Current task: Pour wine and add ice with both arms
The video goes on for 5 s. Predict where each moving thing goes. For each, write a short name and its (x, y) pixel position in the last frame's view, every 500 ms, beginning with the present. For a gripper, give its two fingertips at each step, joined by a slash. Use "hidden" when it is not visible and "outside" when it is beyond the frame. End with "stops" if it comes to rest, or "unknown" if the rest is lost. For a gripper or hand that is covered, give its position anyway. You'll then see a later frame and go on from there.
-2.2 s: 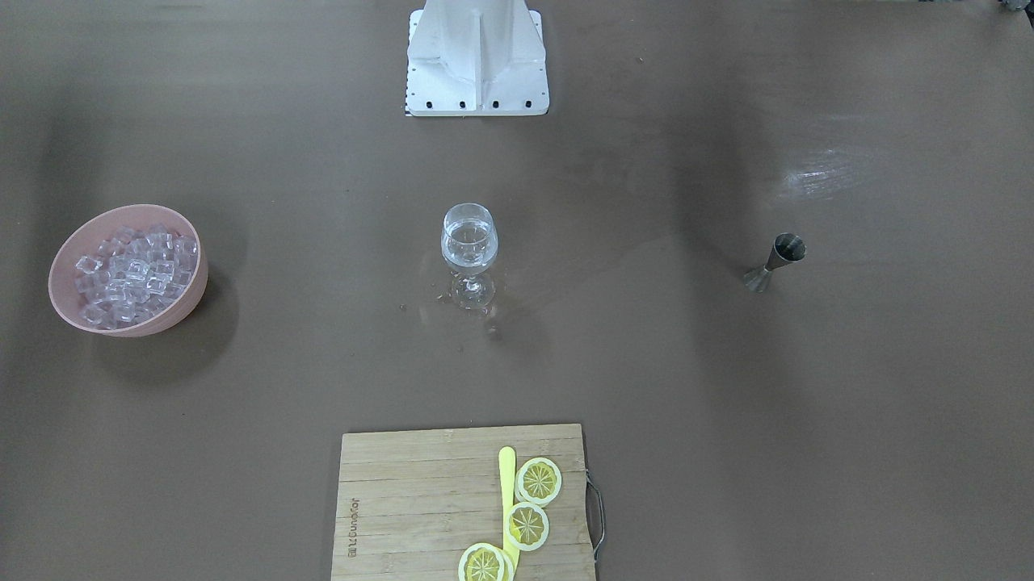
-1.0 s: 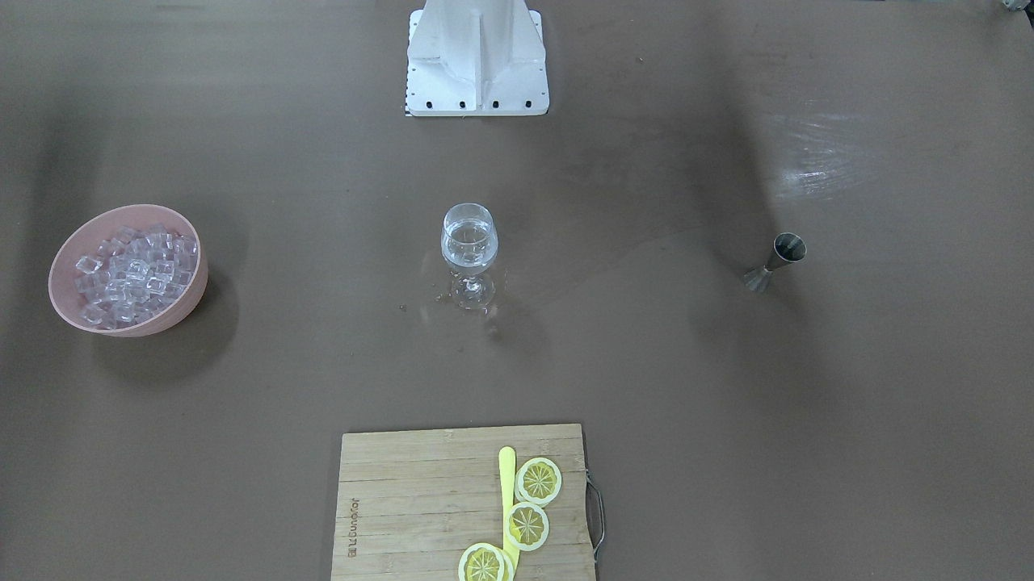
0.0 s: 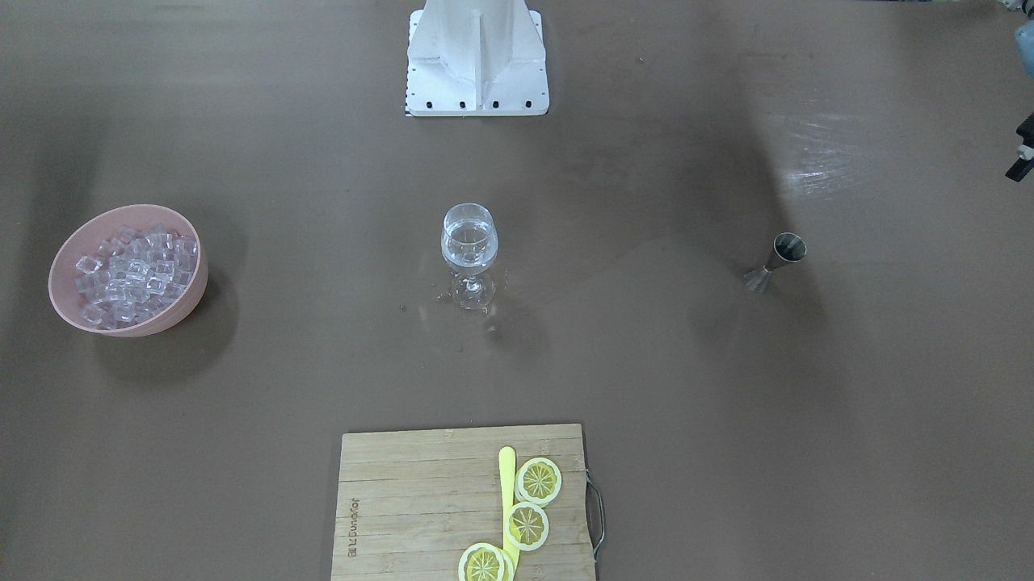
steel jigger: (775, 261) (775, 261) (775, 261) (775, 261) (776, 262) (777, 263) (778, 264) (750, 273) (703, 285) (657, 298) (602, 288)
robot's left gripper: outside/(1018, 181) (970, 232)/(915, 200) (895, 256)/(841, 227) (862, 260)/(810, 231) (831, 268)/(781, 239) (798, 287)/(750, 257) (784, 291)/(746, 267) (759, 276)/(749, 268) (748, 288)/(737, 279) (662, 328)/(650, 317) (609, 324)/(598, 313)
robot's right gripper: outside outside outside outside (20, 230)/outside (26, 228)/outside (29, 230)/outside (29, 232)/outside (26, 239)/outside (5, 244)/outside outside

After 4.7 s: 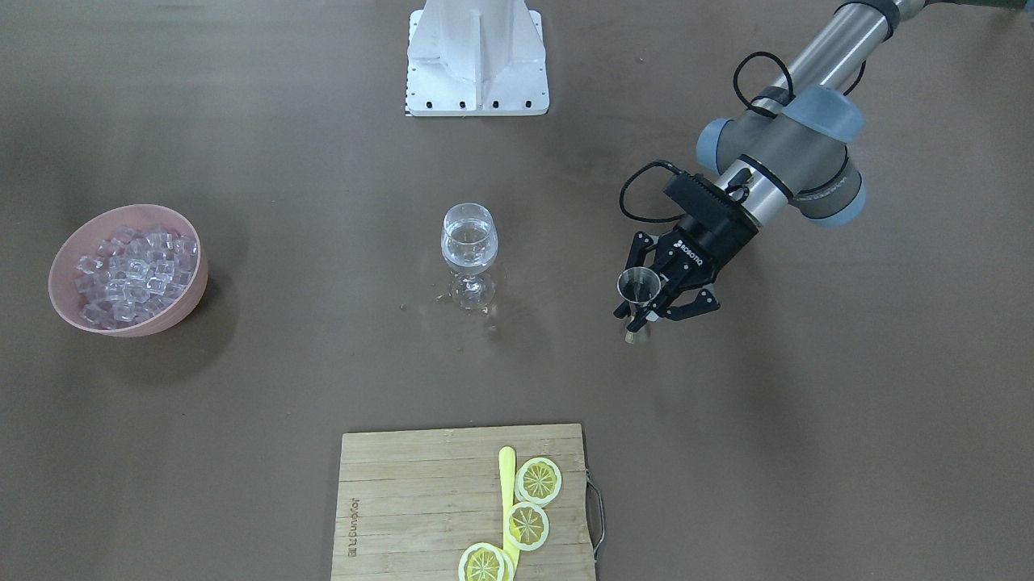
steel jigger: (637, 303) (576, 277) (518, 252) (513, 257) (508, 261) (505, 261) (503, 256) (502, 252) (544, 265) (629, 296) (715, 326)
robot's left gripper: (631, 330)/(621, 319) (584, 316)/(574, 305) (512, 277)/(505, 269) (496, 273)/(493, 268) (495, 281)/(495, 279) (502, 288)/(505, 289) (499, 283)/(504, 285) (494, 277)/(501, 280) (494, 257)/(502, 262) (603, 305)/(602, 307) (734, 350)/(720, 346)

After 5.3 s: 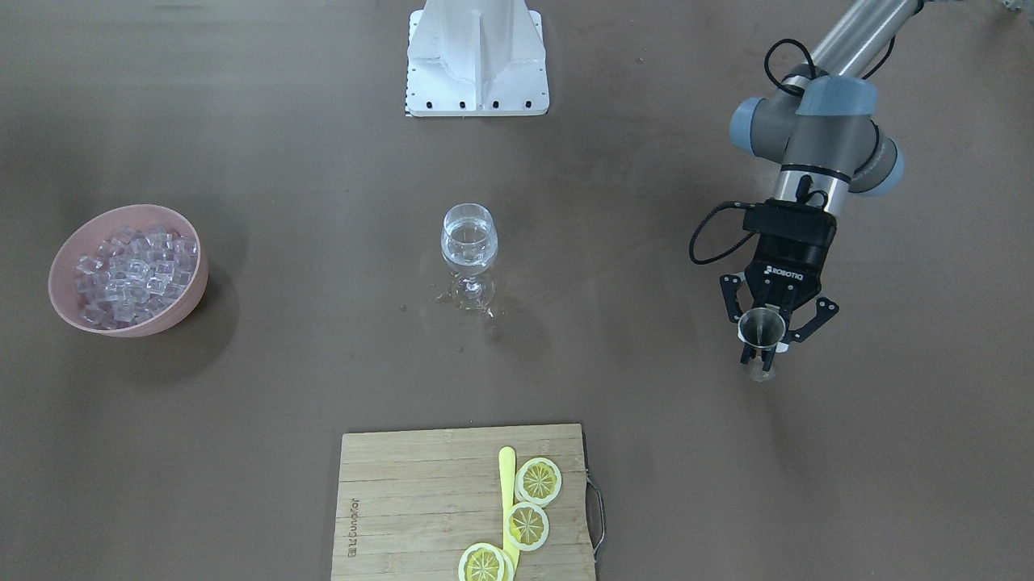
steel jigger: (761, 342) (816, 348) (871, 355) (926, 361) (929, 361) (920, 372) (903, 390) (887, 408) (879, 416) stops
robot's left gripper: (761, 368)/(743, 362) (867, 408)/(850, 403) (912, 393)/(896, 390) (920, 379)/(906, 376) (924, 380)/(910, 377) (920, 379)/(902, 375) (942, 368)/(887, 356) (942, 340)/(885, 325) (992, 327)/(936, 314) outside/(984, 282) (1027, 260)/(976, 257)
robot's right gripper: outside (5, 252)/outside (45, 250)/outside (72, 250)/(12, 263) (82, 252)/(22, 265) (83, 252)/(23, 266) (84, 251)/(24, 266) (86, 253)/(26, 266) (95, 255)/(30, 266) (101, 245)/(35, 257) (115, 239)/(49, 249)

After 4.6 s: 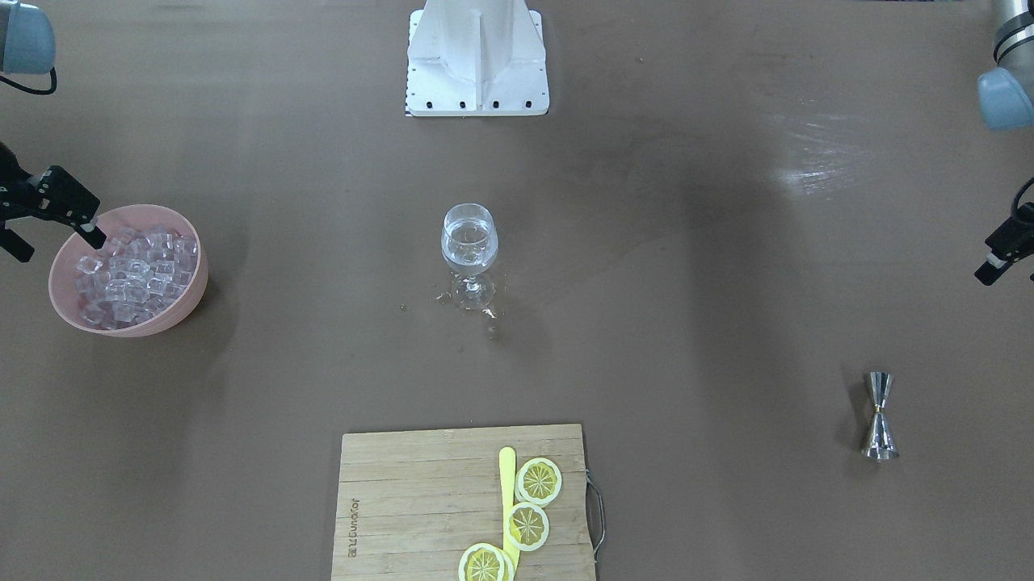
clear ice cube: (136, 270) (136, 270) (136, 270) (136, 270) (135, 270) (133, 271) (226, 244) (351, 211) (405, 228) (460, 244) (469, 247)
robot's left gripper: outside/(985, 277) (1026, 256)/(977, 253) outside/(991, 229) outside/(992, 218) outside/(994, 218) stops
robot's right gripper: (104, 244)/(37, 255) (120, 238)/(55, 248) (157, 245)/(95, 255) (160, 263)/(106, 271) (154, 269)/(115, 274) (145, 271)/(129, 273) (192, 249)/(175, 252) (370, 211)/(352, 213) (457, 201)/(439, 203) (476, 203)/(447, 206) (447, 191)/(377, 198)

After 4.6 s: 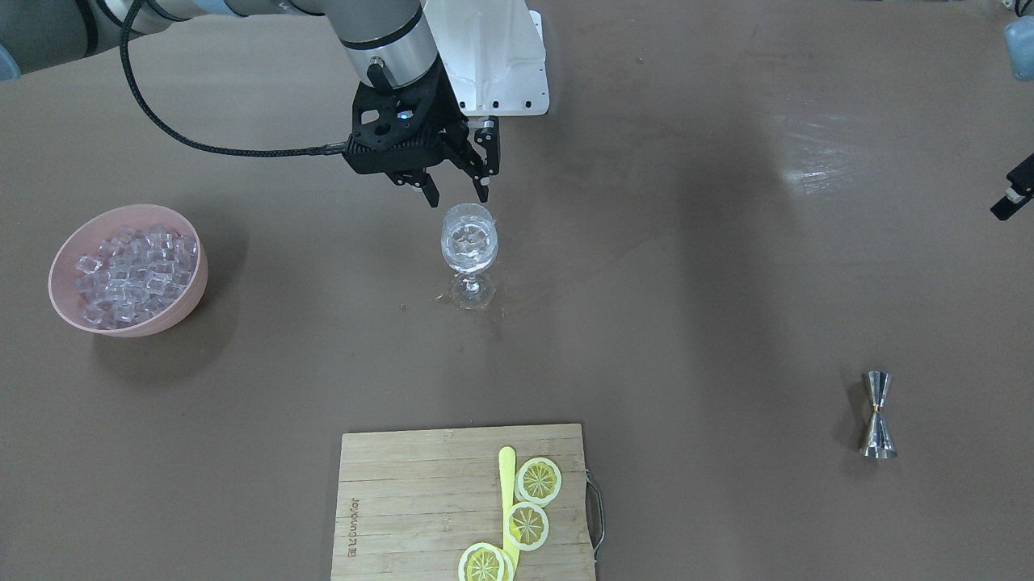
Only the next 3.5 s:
robot's left gripper: outside/(1000, 217) outside/(1002, 216) outside/(1029, 212) outside outside outside outside/(1020, 164) outside/(1025, 167)
robot's right gripper: (480, 203)/(442, 206) (419, 192)/(349, 199) (165, 229)/(84, 244) outside outside outside stops

